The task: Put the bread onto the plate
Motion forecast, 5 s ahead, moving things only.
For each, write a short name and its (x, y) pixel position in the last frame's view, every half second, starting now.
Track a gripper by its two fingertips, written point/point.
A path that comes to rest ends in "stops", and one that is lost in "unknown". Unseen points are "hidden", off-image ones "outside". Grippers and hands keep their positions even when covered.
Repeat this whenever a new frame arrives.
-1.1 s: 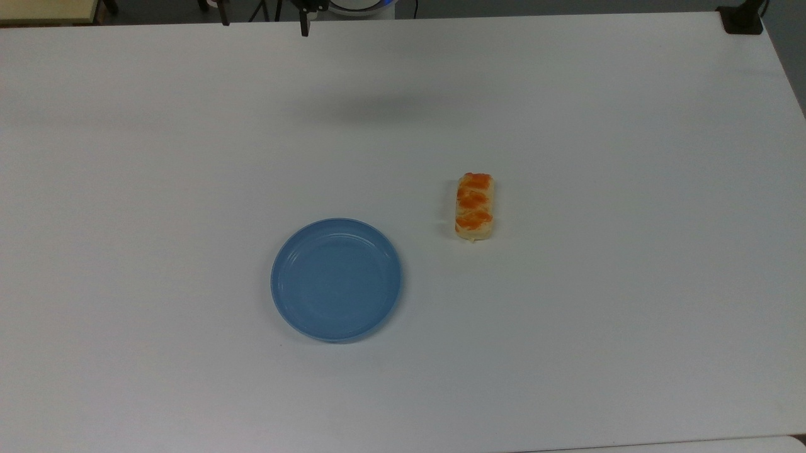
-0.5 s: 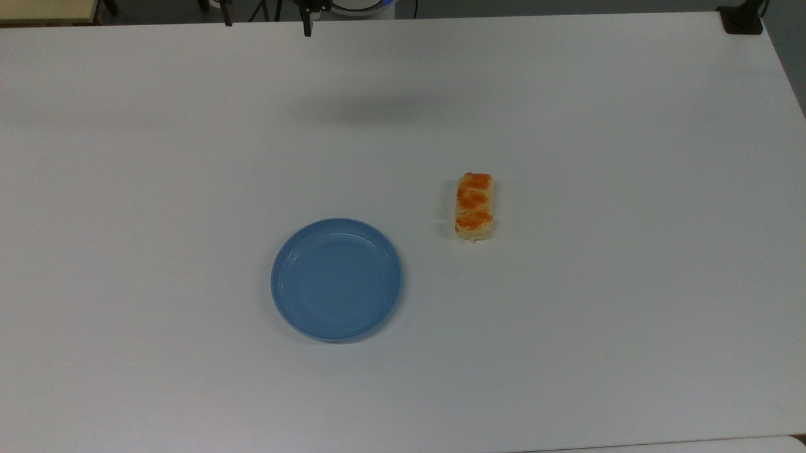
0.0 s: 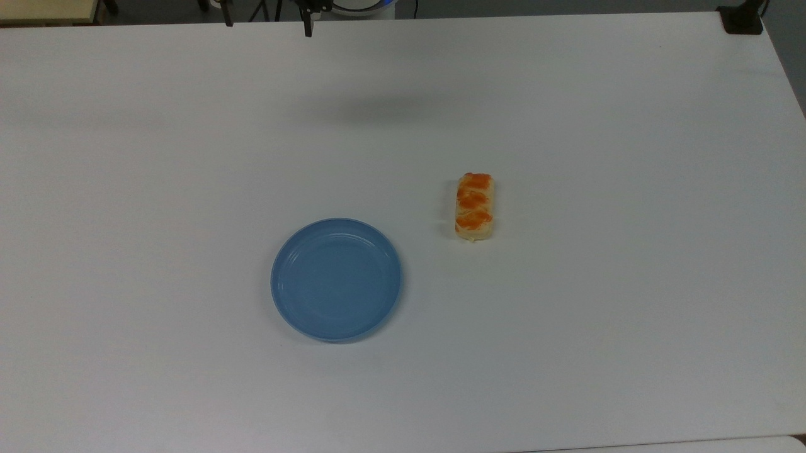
golden bread: (475, 206) (475, 206) (475, 206) (475, 206) (475, 206) (475, 206) (475, 206) (475, 206) (441, 214) (362, 233) (327, 263)
gripper: (235, 23)/(306, 31) (243, 30)/(312, 38) (243, 32)/(313, 40) (260, 50)/(329, 50) (369, 127)/(430, 130) (431, 184)/(489, 187) (461, 206)/(513, 209) (455, 216)/(495, 217) (432, 221)/(460, 224) (336, 234)/(366, 239) (312, 273)/(342, 278)

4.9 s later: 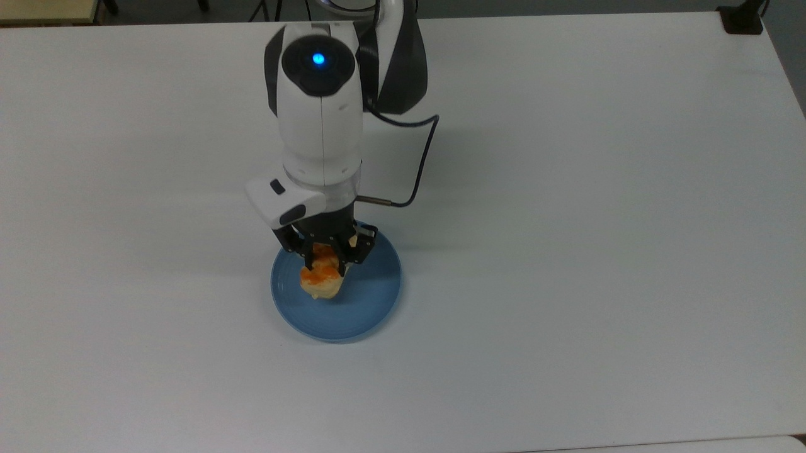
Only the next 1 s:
gripper: (310, 268)/(340, 273) (308, 278)/(358, 286) (274, 223)/(335, 240)

